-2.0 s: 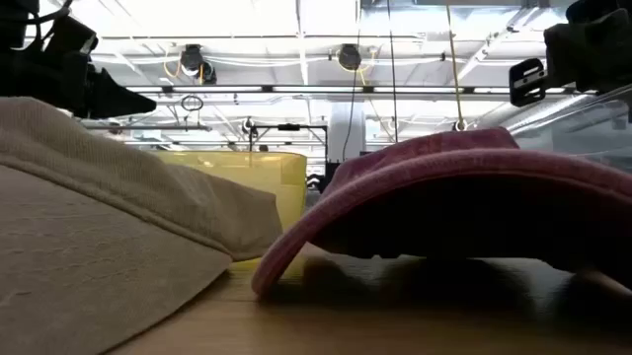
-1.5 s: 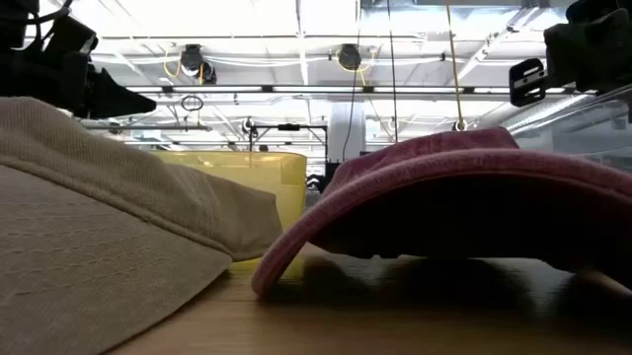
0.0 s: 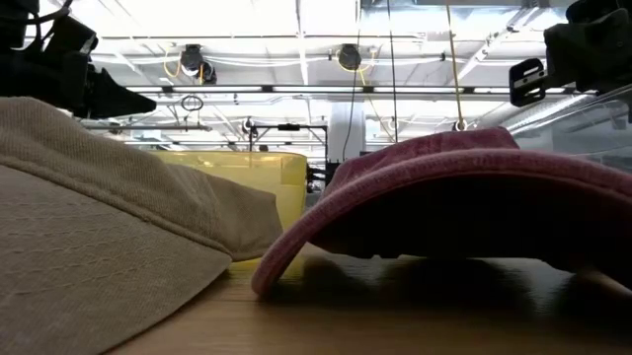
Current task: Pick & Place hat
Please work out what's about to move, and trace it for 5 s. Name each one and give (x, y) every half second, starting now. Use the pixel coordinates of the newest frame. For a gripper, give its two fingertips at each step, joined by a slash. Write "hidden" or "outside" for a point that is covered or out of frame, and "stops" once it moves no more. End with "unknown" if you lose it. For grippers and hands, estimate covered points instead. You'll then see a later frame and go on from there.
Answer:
robot's left gripper: (158, 107)/(158, 106) (158, 107)/(159, 106) (158, 107)/(159, 106) (158, 107)/(158, 106) (158, 107)/(159, 106) (158, 107)/(158, 106) (158, 107)/(159, 106) (160, 92)/(160, 91) (158, 59)/(158, 56) (154, 44)/(154, 42) (154, 43)/(154, 41)
robot's right gripper: (545, 49)/(545, 49) (545, 49)/(545, 49) (545, 49)/(545, 49) (545, 49)/(545, 49) (545, 49)/(545, 49) (545, 49)/(545, 49) (545, 47)/(545, 47) (539, 38)/(539, 38) (483, 57)/(483, 57) (418, 79)/(418, 79) (419, 137)/(418, 137)

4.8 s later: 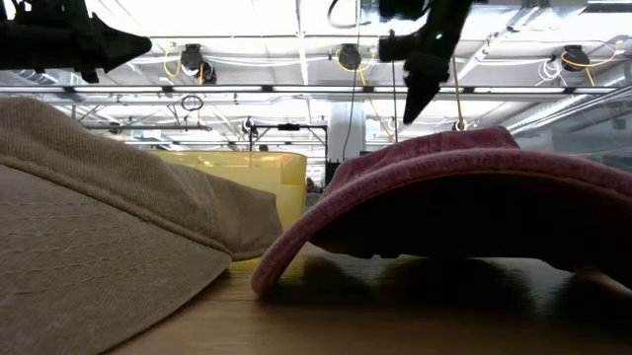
beige baseball cap: hidden hidden hidden hidden hidden hidden (389, 160) (408, 90) (473, 69) (538, 48) (572, 98)
robot's right gripper: (408, 122)/(408, 122) (416, 141)/(409, 143) (411, 163)/(403, 164) (421, 191)/(415, 191) (413, 195)/(410, 194) (399, 177)/(398, 177) (388, 138)/(388, 138) (396, 64)/(396, 64) outside outside (574, 54)/(574, 54)

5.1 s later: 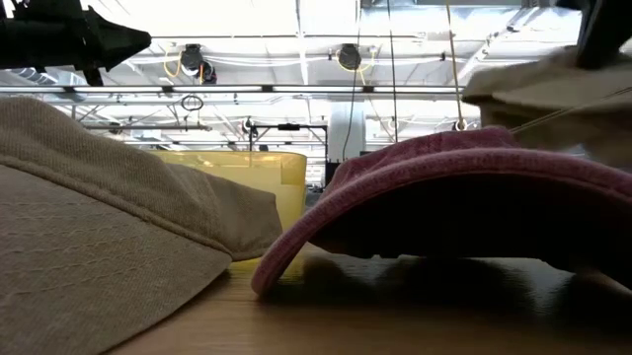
beige baseball cap: (577, 110) (596, 144) stops
robot's left gripper: (154, 38)/(154, 36) (154, 39)/(154, 37) (154, 40)/(154, 37) (154, 40)/(154, 37) (155, 42)/(155, 40) (155, 42)/(155, 40) (154, 41)/(155, 40) (158, 24)/(158, 22) outside (284, 34)/(284, 31) (222, 73)/(206, 60)
robot's right gripper: (576, 66)/(576, 66) (621, 106)/(621, 106) outside (603, 31)/(578, 51) outside outside (537, 4)/(537, 4) (530, 21)/(530, 21) (530, 22)/(530, 22) (531, 13)/(531, 13) (531, 13)/(531, 13)

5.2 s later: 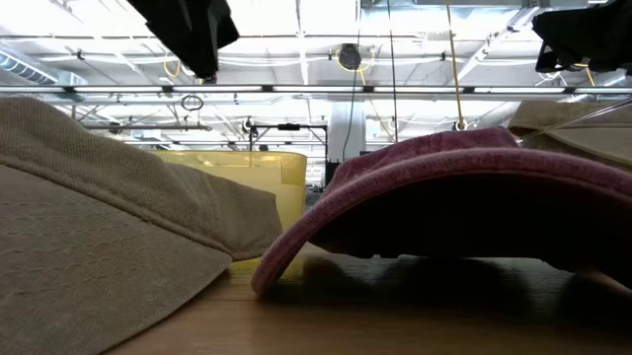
beige baseball cap: (101, 223) (101, 223) (102, 223) (104, 225) (174, 129) (262, 10) (363, 10) (459, 12) (520, 29) (531, 55) (477, 44)
robot's left gripper: (206, 75)/(172, 36) (93, 81)/outside (68, 183)/outside (50, 179)/outside outside outside outside outside outside outside outside
robot's right gripper: (531, 13)/(531, 13) (530, 14)/(530, 14) (530, 14)/(530, 14) (530, 14)/(530, 14) (530, 14)/(530, 14) (530, 14)/(530, 14) (521, 17)/(521, 17) outside outside outside outside

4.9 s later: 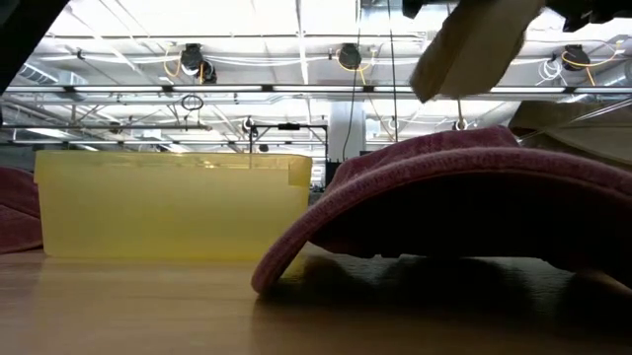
beige baseball cap: (478, 42) (472, 50) (410, 124) (383, 185) (395, 223) stops
robot's left gripper: outside (492, 3)/(492, 3) (418, 94)/(418, 94) (390, 157)/(390, 157) (405, 127)/(406, 124) outside outside (191, 60)/(190, 59) (187, 67)/(185, 65) stops
robot's right gripper: outside outside outside (473, 8)/(473, 8) (471, 10)/(471, 10) (476, 30)/(476, 30) (467, 17)/(467, 17) (413, 46)/(413, 46) (393, 108)/(392, 110) (404, 148)/(397, 156) (406, 194)/(400, 195)

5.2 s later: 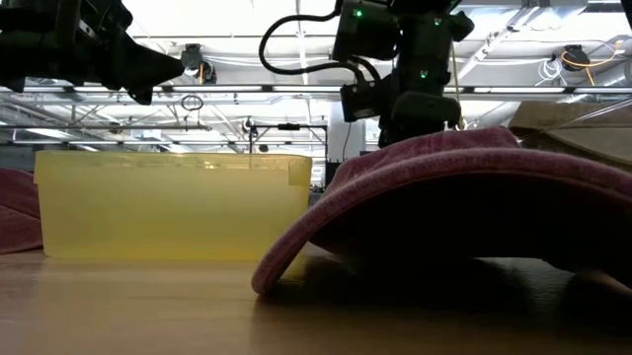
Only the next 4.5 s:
beige baseball cap: (395, 223) (381, 203) (428, 77) (520, 37) (561, 59) (572, 95) (581, 123) (586, 116) (590, 110) (591, 108)
robot's right gripper: (406, 195)/(401, 196) (390, 162)/(389, 162) (416, 12)/(416, 12) outside (621, 19)/(621, 19) outside outside outside outside outside

